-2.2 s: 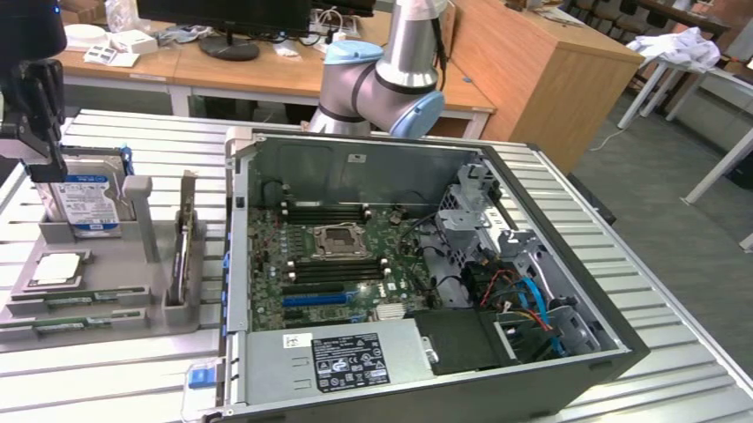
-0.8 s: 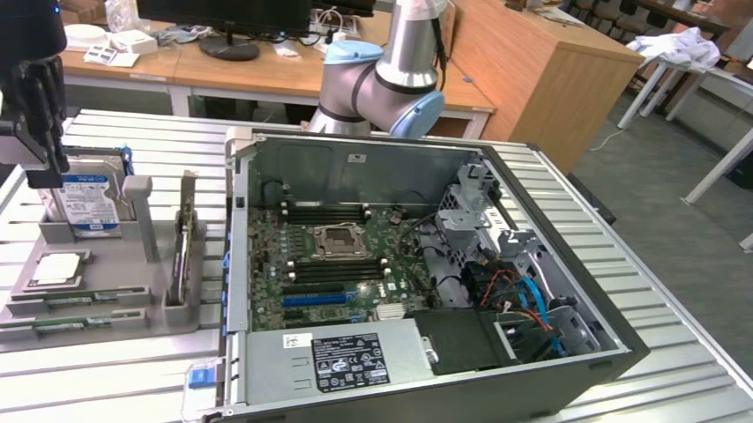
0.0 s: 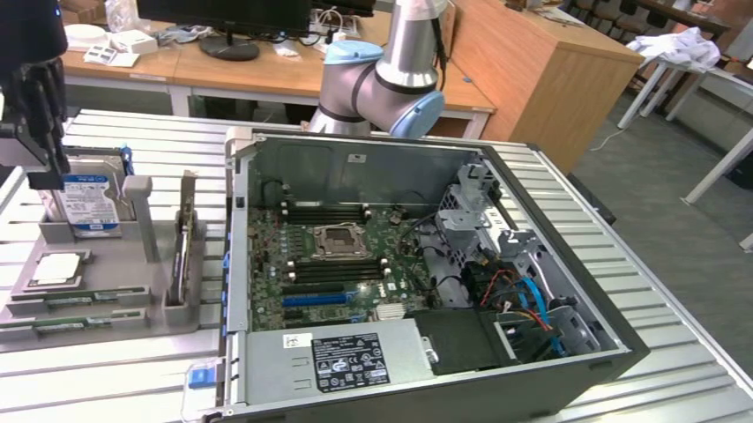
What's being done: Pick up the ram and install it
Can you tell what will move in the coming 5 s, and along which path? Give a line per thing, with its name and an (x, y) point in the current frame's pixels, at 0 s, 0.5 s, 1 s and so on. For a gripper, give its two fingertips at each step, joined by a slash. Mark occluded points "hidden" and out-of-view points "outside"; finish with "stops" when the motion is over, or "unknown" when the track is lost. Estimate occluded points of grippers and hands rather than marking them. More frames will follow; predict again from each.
gripper: (58, 172)/(52, 185) (60, 177)/(54, 190) (61, 181)/(56, 194) (62, 185)/(57, 198) (64, 189)/(59, 202) (65, 192)/(60, 206) (67, 196)/(62, 209) (68, 200)/(63, 213) (69, 203)/(64, 217) (70, 207)/(66, 220) (72, 211)/(67, 224)

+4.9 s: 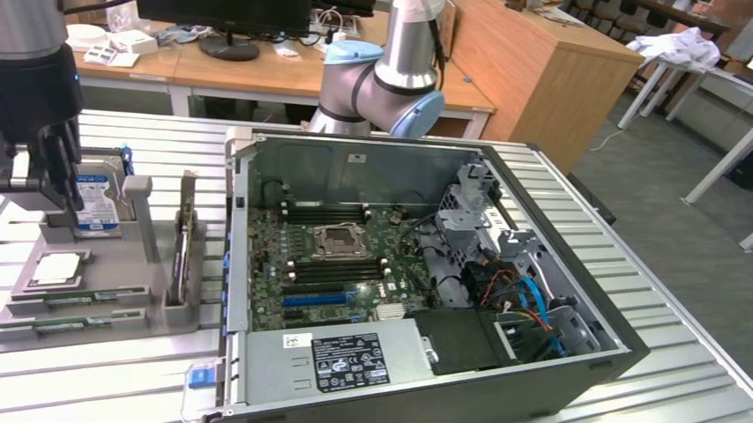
gripper: (71, 210)/(67, 223) (73, 214)/(68, 227) (74, 217)/(70, 231) (76, 223)/(72, 236) (77, 227)/(73, 240) (78, 229)/(74, 243) (80, 233)/(76, 246) (81, 236)/(77, 249) (82, 239)/(78, 252) stops

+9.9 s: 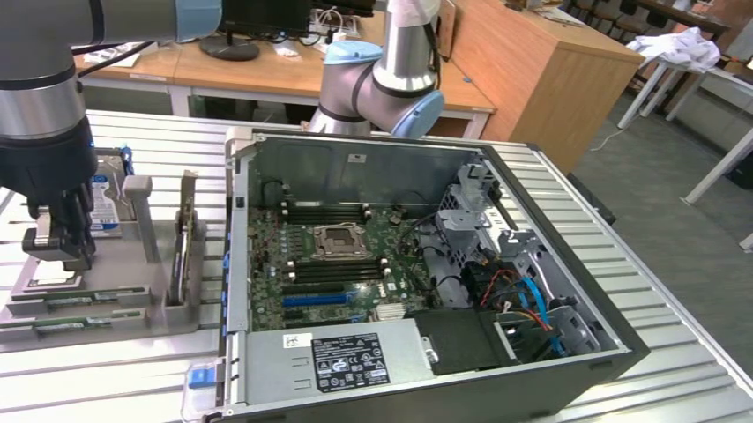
gripper: (84, 253)/(80, 267) (84, 254)/(80, 267) (84, 255)/(80, 269) (84, 255)/(81, 269) (84, 256)/(80, 270) (83, 258)/(79, 272) (82, 260)/(79, 274) (81, 263)/(77, 277) (80, 266)/(76, 281) stops

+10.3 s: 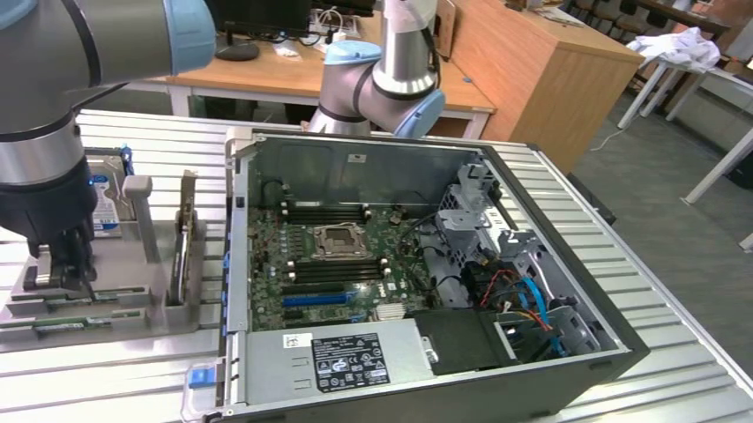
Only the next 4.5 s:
gripper: (85, 281)/(81, 296) (85, 282)/(82, 297) (85, 283)/(81, 298) (83, 288)/(79, 303) (82, 290)/(78, 305) (82, 290)/(79, 306) (83, 292)/(79, 307) stops

